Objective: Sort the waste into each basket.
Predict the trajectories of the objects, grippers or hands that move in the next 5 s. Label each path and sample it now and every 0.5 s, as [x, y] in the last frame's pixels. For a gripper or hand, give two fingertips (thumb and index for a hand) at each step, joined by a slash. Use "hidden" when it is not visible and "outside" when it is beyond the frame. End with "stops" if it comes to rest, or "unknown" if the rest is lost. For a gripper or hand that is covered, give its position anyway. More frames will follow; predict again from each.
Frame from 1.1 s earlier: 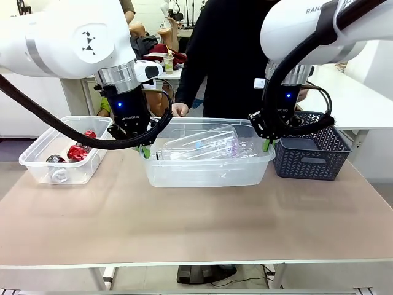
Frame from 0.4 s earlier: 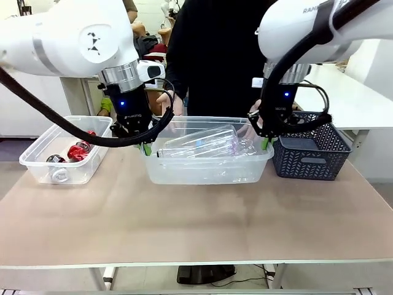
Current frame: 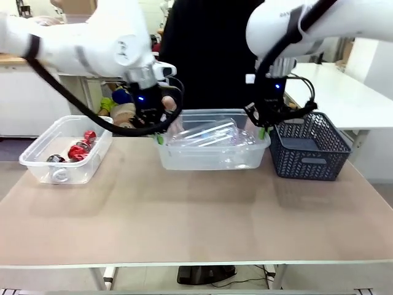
clear plastic bin: [212, 140] [215, 142] [215, 141] [218, 141] [218, 140] [217, 138] [216, 138] [217, 137] [217, 117] [209, 110] [170, 124]
clear plastic bottle: [204, 133] [206, 135] [206, 135] [209, 134] [209, 134] [207, 132] [207, 132] [208, 132] [210, 112] [203, 104] [166, 117]
crumpled plastic bottle with blue cap: [231, 138] [232, 139] [233, 138] [235, 137] [235, 136] [233, 134] [233, 134] [233, 133] [236, 115] [228, 109] [185, 125]
hand on the left: [179, 117]/[179, 135] [180, 118]/[183, 135] [181, 118]/[185, 135] [182, 117]/[187, 134] [183, 114]/[190, 132] [179, 111]/[191, 130] [181, 111]/[191, 130] [182, 110]/[192, 130] [183, 90]/[187, 107] [181, 91]/[178, 100] [164, 103]/[158, 109]
hand on the right: [251, 113]/[246, 130] [254, 114]/[247, 132] [255, 114]/[247, 132] [258, 113]/[248, 132] [257, 111]/[247, 129] [255, 110]/[247, 128] [254, 110]/[247, 128] [255, 109]/[248, 128] [263, 98]/[257, 125] [255, 87]/[249, 123] [244, 83]/[237, 112]
robot's left gripper: [160, 144]/[158, 144] [164, 145]/[162, 145] [164, 145]/[162, 145] [174, 143]/[153, 143] [181, 125]/[154, 126] [182, 109]/[155, 113] [181, 114]/[155, 119] [182, 113]/[155, 118] [192, 108]/[166, 118] [132, 45]/[126, 81] [106, 58]/[104, 94]
robot's right gripper: [263, 138]/[261, 138] [267, 141]/[265, 141] [267, 139]/[264, 139] [280, 138]/[259, 137] [294, 124]/[266, 119] [292, 119]/[265, 111] [290, 124]/[263, 117] [290, 123]/[264, 115] [293, 111]/[272, 88] [365, 89]/[367, 43] [379, 103]/[383, 59]

